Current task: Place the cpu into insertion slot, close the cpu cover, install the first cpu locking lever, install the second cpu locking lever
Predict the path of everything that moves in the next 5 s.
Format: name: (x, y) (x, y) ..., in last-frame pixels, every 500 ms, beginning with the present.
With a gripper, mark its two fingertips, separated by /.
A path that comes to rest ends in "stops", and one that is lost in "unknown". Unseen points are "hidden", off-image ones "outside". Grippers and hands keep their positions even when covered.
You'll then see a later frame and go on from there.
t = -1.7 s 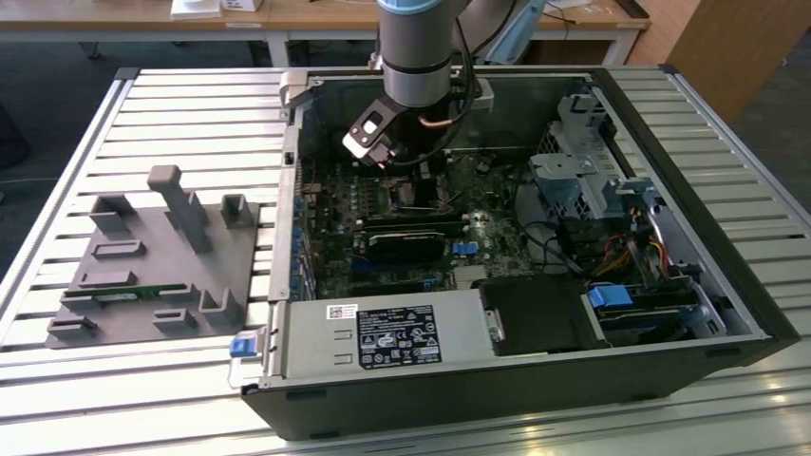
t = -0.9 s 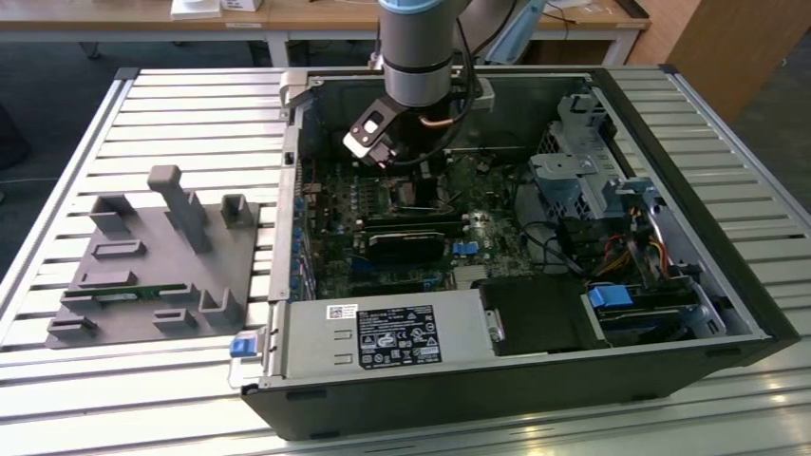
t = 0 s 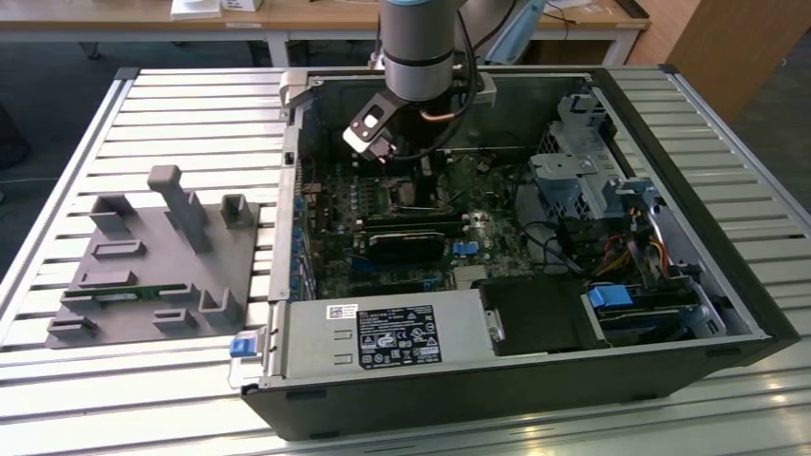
gripper: (421, 211)/(417, 187) (420, 207)/(417, 193) (418, 201)/(418, 199) (418, 200)/(418, 199) (418, 199)/(418, 199) (418, 198)/(418, 198) (418, 197)/(418, 196) stops

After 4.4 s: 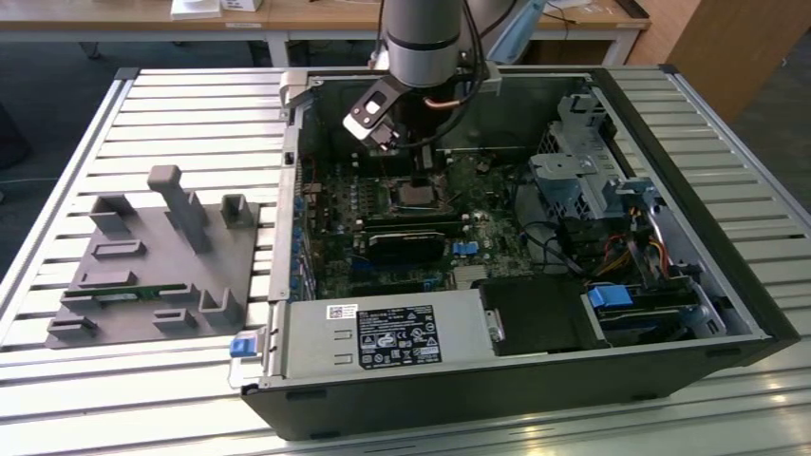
gripper: (419, 193)/(419, 193) (419, 191)/(419, 190) (419, 190)/(419, 189) (419, 188)/(419, 188) (419, 186)/(419, 186) (420, 184)/(420, 184) (420, 183)/(420, 182) (420, 180)/(420, 179) stops

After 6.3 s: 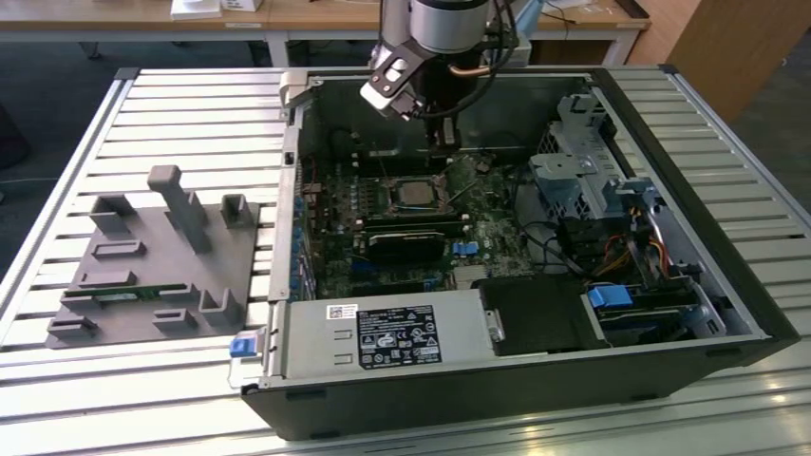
gripper: (434, 175)/(434, 174) (436, 173)/(436, 172) (440, 172)/(440, 171) (447, 171)/(447, 170) (450, 170)/(450, 170) (455, 170)/(455, 170) (459, 171)/(459, 171) (463, 172)/(463, 171) (468, 171)/(467, 171) (473, 170)/(473, 170) (478, 170)/(478, 170)

